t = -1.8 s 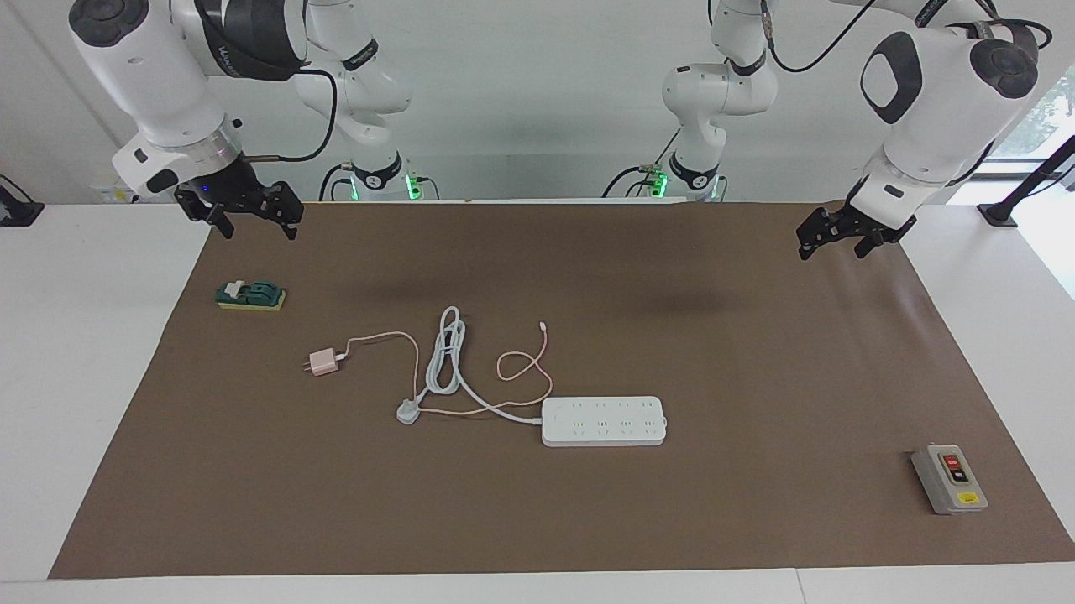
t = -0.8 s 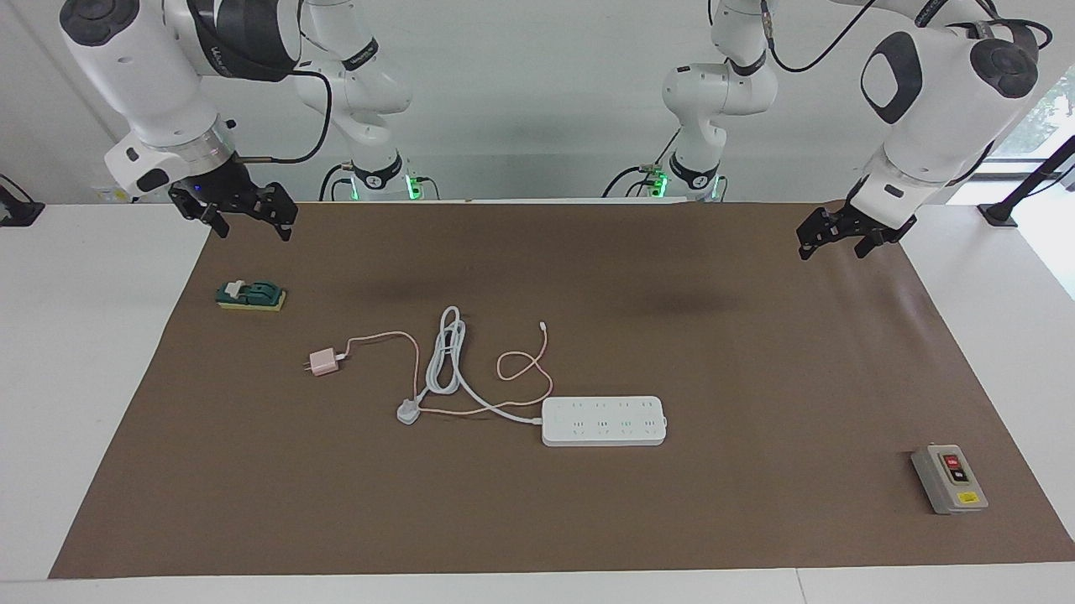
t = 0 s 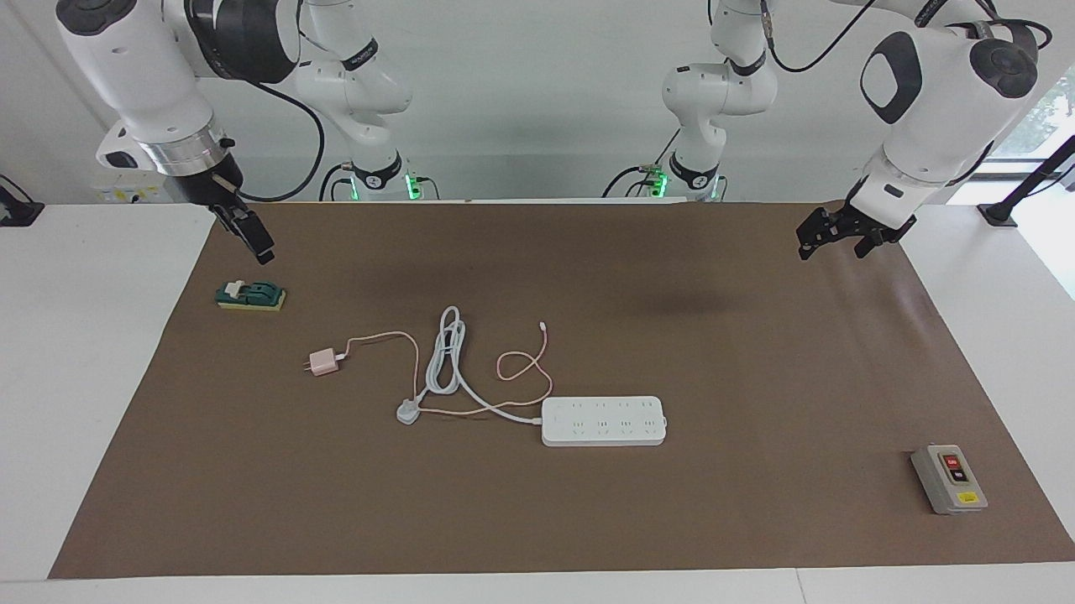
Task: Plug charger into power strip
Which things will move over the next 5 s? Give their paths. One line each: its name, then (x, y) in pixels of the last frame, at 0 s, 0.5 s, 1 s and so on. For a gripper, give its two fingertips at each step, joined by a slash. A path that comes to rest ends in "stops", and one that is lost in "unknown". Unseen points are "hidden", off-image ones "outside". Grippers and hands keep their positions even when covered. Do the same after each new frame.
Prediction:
robot's left gripper: (806, 254)/(858, 252) (806, 254)/(858, 252) (806, 254)/(858, 252) (806, 254)/(858, 252) (806, 254)/(858, 252) (806, 254)/(858, 252) (806, 254)/(858, 252) (806, 254)/(857, 252) (801, 253)/(853, 252) (763, 253)/(805, 265) (738, 280)/(766, 300)
robot's right gripper: (234, 228)/(266, 259) (235, 233)/(249, 271) (229, 232)/(236, 273) (244, 229)/(251, 269) (232, 235)/(228, 274) (238, 289)/(231, 332) (242, 316)/(234, 359) (248, 313)/(243, 357) (265, 311)/(262, 354) (280, 312)/(280, 355) (293, 332)/(295, 374)

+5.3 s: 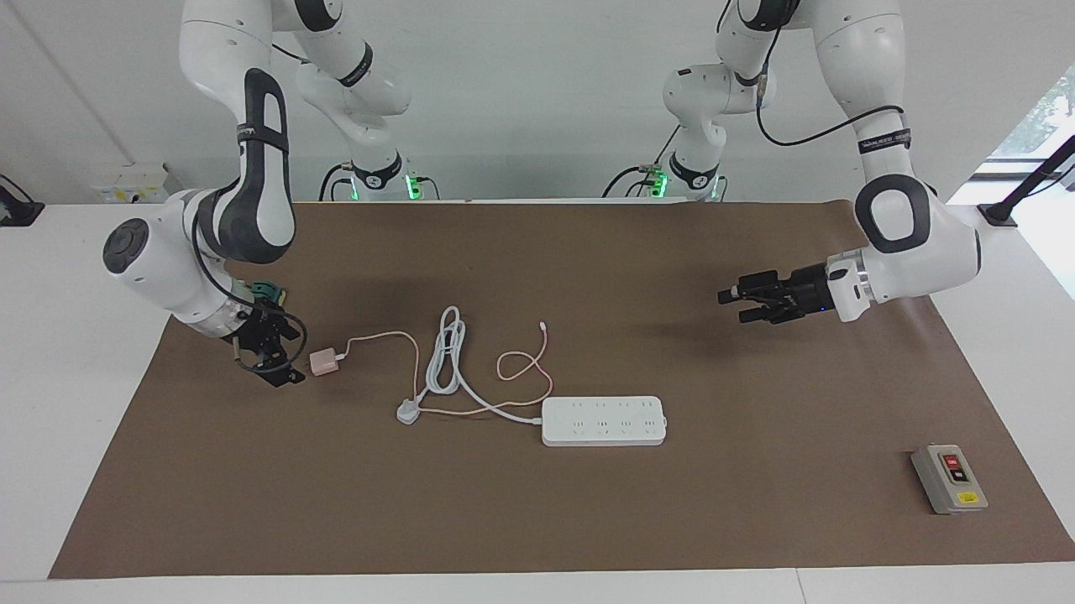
robot's left gripper: (722, 299)/(742, 317) (722, 297)/(727, 314) (714, 295)/(708, 312) (712, 294)/(699, 315) (713, 294)/(698, 317) (708, 293)/(693, 314) (707, 294)/(692, 314) (706, 296)/(691, 315) (704, 298)/(690, 316) (703, 303)/(690, 321) (699, 308)/(687, 325)
robot's right gripper: (295, 339)/(300, 378) (299, 340)/(304, 379) (308, 343)/(311, 381) (312, 340)/(315, 378) (314, 340)/(318, 376) (318, 339)/(321, 374) (318, 340)/(322, 375) (314, 340)/(318, 375) (315, 341)/(320, 376) (318, 345)/(321, 374) (320, 350)/(322, 368)

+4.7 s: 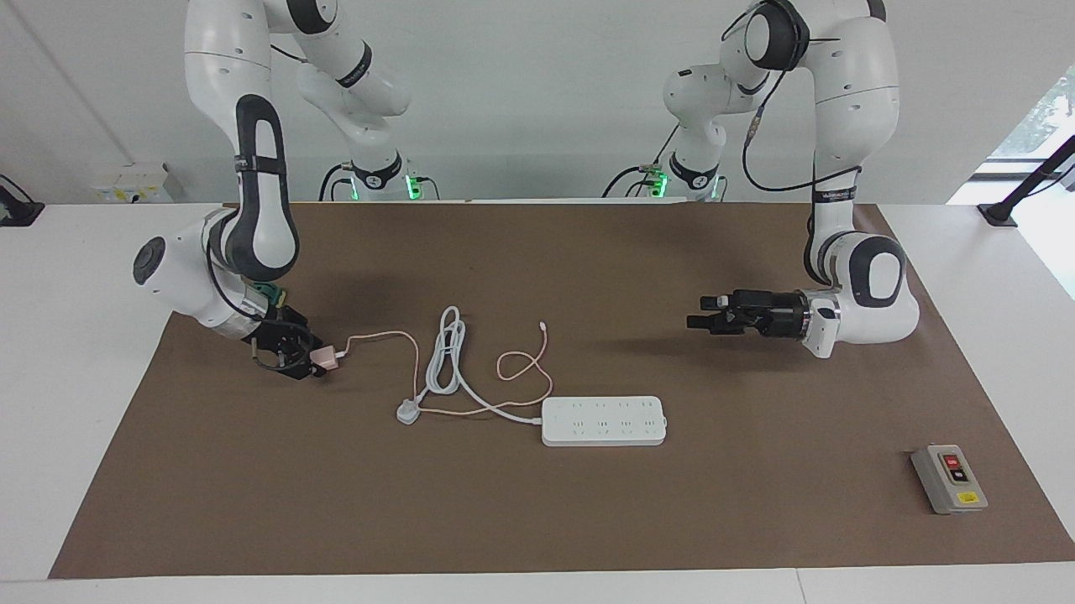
pink charger with cable: (322, 357) (321, 354) (339, 358) (374, 359) (500, 341) (558, 360) (593, 365) (616, 366) (624, 360) (628, 356) (631, 353)
robot's left gripper: (703, 304)/(690, 321) (696, 309)/(685, 326) (696, 310)/(686, 326) (693, 310)/(682, 330) (691, 302)/(679, 333) (673, 309)/(660, 340) (646, 331)/(637, 360) (643, 338)/(636, 366) (637, 345)/(631, 373) stops
robot's right gripper: (320, 350)/(323, 371) (319, 350)/(321, 367) (308, 353)/(309, 373) (368, 354)/(366, 377) (493, 334)/(496, 356) (554, 356)/(556, 379) (599, 358)/(600, 382) (612, 359)/(613, 382) (616, 349)/(618, 372) stops

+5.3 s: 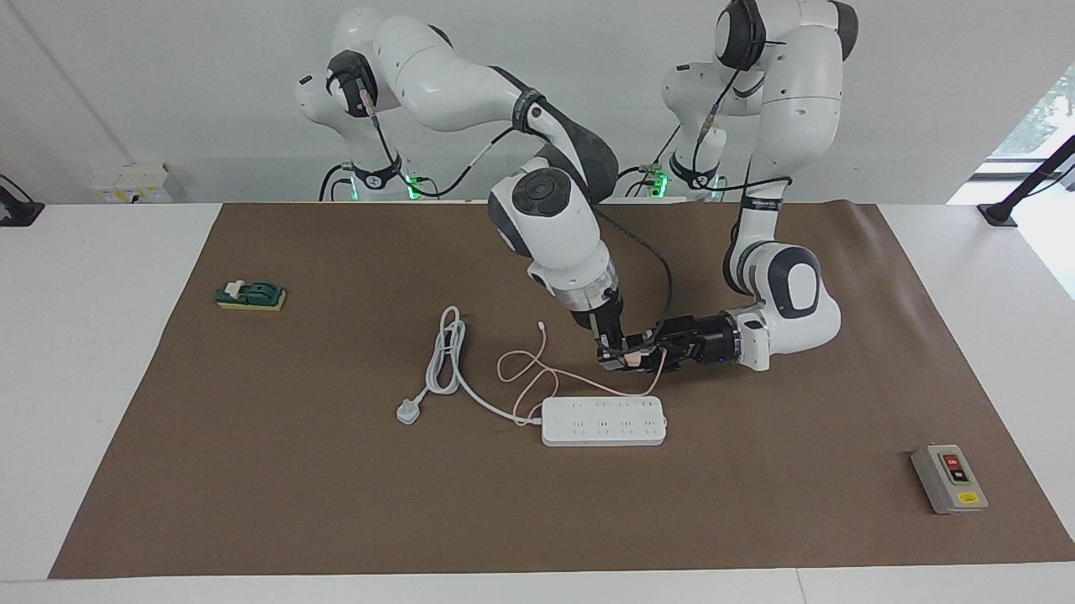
pink charger with cable: (632, 352) (632, 352) (632, 352) (632, 352) (634, 350) (635, 347) (623, 346) (603, 348) (617, 363) (636, 377) (646, 393)
robot's left gripper: (631, 343)/(624, 365) (631, 346)/(626, 364) (629, 348)/(626, 361) (628, 349)/(626, 357) (631, 345)/(629, 354) (631, 338)/(630, 346) (617, 340)/(622, 351) (579, 336)/(589, 350) (618, 358)/(624, 374) (640, 371)/(646, 387) (653, 393)/(659, 409)
robot's right gripper: (619, 344)/(621, 366) (619, 344)/(621, 366) (619, 344)/(621, 366) (618, 344)/(621, 366) (621, 341)/(623, 364) (618, 329)/(621, 371) (610, 334)/(612, 378) (565, 336)/(571, 382) (475, 326)/(495, 368) (384, 304)/(418, 337) (327, 287)/(377, 306)

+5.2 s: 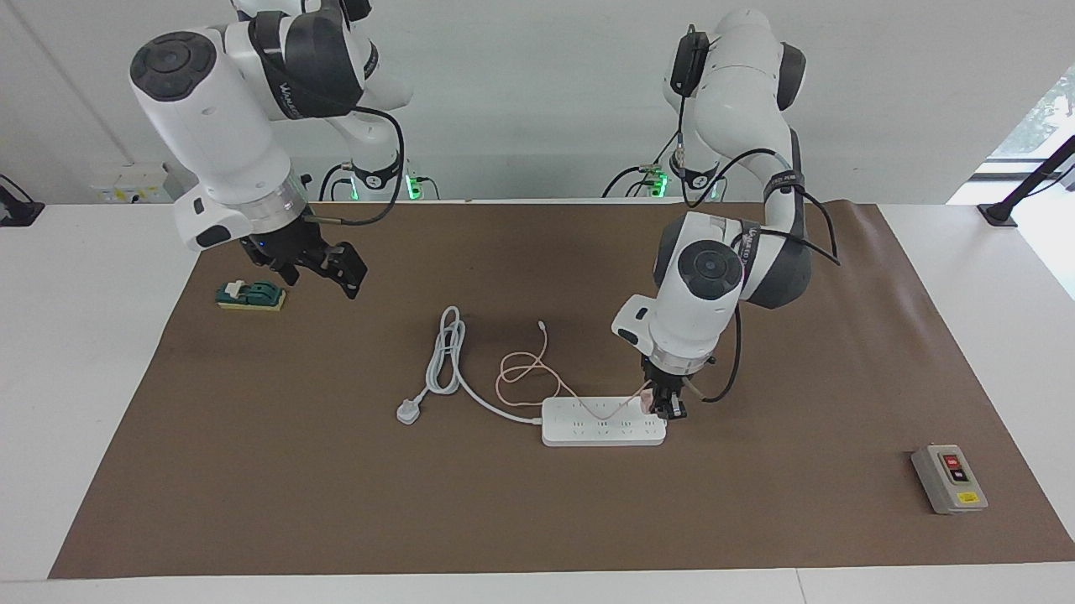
robot's right gripper: (297, 280)/(352, 292) (289, 246)/(348, 250) (284, 239)/(342, 238) (284, 239)/(340, 239) (273, 245)/(331, 245) stops

